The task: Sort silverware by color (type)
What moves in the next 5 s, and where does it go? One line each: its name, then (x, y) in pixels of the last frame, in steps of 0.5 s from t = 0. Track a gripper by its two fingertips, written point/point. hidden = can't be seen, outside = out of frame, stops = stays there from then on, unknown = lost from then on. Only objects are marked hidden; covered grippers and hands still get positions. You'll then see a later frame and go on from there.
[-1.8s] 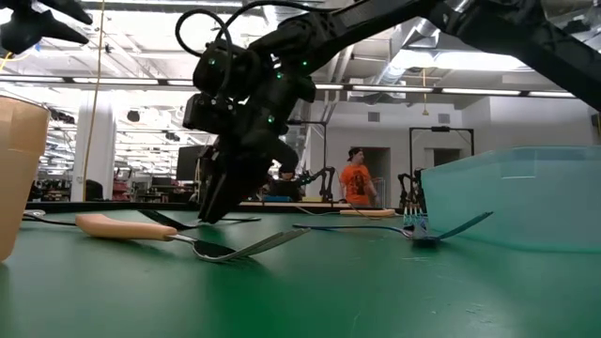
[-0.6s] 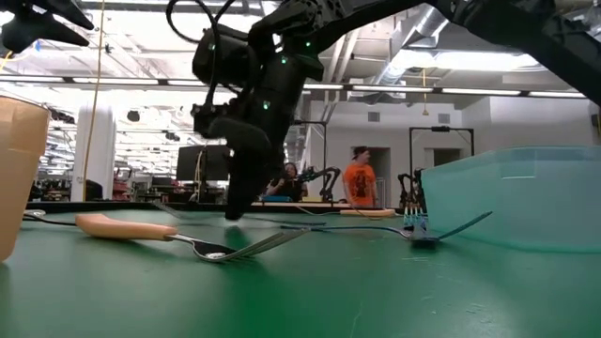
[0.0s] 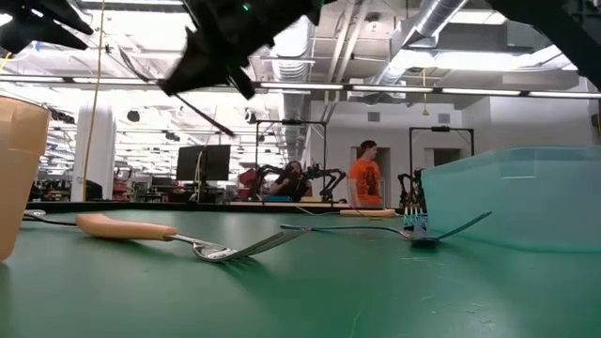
black metal fork: (172, 92) (92, 6) hidden hidden hidden hidden hidden hidden hidden hidden hidden
robot's left gripper: (88, 50)/(94, 37) (85, 55)/(91, 44) (84, 55)/(90, 43) (85, 54)/(89, 43) (84, 54)/(88, 43) (84, 54)/(88, 43) (84, 54)/(89, 43) (83, 56)/(87, 45) stops
robot's right gripper: (163, 89)/(164, 89) outside outside outside outside outside outside outside outside outside outside

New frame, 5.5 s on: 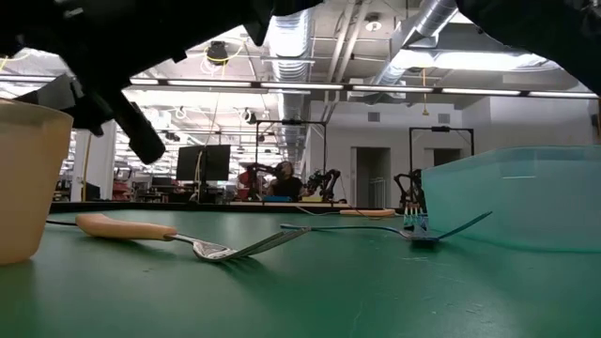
silver fork with wooden handle: (183, 238) (183, 238) (183, 238) (183, 238) (183, 238) (172, 238) (171, 238) (171, 189) (201, 94) (310, 41) (366, 25)
robot's right gripper: outside outside/(121, 10) (290, 50)/(300, 59) (342, 33)/(345, 42) (211, 67)/(228, 78) (147, 231)/(179, 232) (188, 273)/(199, 272) (173, 210)/(175, 210) (193, 90)/(194, 90) (310, 48)/(310, 48) (373, 27)/(373, 27)

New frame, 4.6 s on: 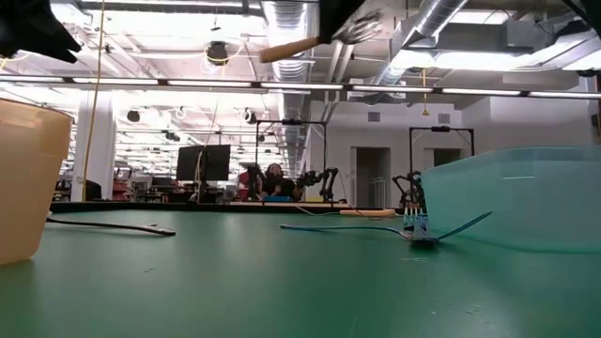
silver fork with wooden handle: (322, 39) (377, 22) (435, 31) (453, 35) (475, 38) (496, 61) (489, 96) (507, 132) (527, 146) (545, 156) (559, 170)
robot's right gripper: (326, 45)/(326, 45) (386, 26)/(386, 26) (434, 34)/(434, 34) (453, 37)/(453, 37) (479, 38)/(479, 38) (501, 53)/(501, 53) (495, 97)/(495, 97) (518, 129)/(518, 129) (541, 146)/(541, 146) (584, 149)/(583, 149) outside

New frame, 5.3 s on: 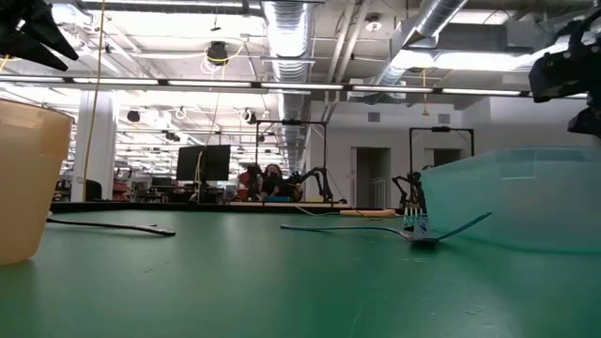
silver fork with wooden handle: (563, 183) (556, 202) (556, 215) (556, 223) stops
robot's right gripper: outside outside outside outside/(596, 193) (503, 93)/(494, 108) (424, 131)/(423, 136) (395, 175)/(396, 175) (391, 215)/(392, 213) (395, 221)/(397, 219) (397, 220)/(397, 219) (390, 210)/(390, 210)

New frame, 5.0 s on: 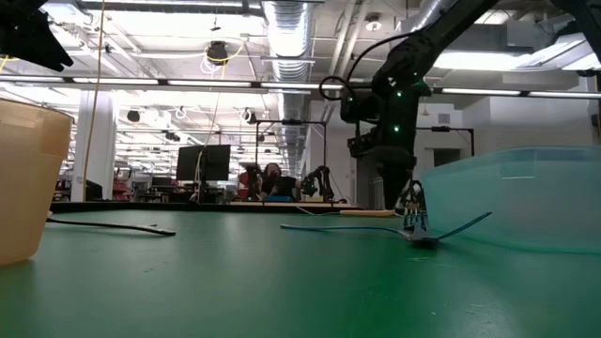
iridescent blue fork: (393, 208) (386, 189) (379, 170) (373, 151) (387, 127) (428, 77) hidden hidden hidden hidden hidden
robot's right gripper: (390, 210)/(390, 210) (362, 176)/(363, 176) (360, 156)/(360, 156) (362, 153)/(362, 153) (369, 131)/(369, 132) (402, 74)/(401, 75) (495, 16)/(494, 17) outside outside outside outside

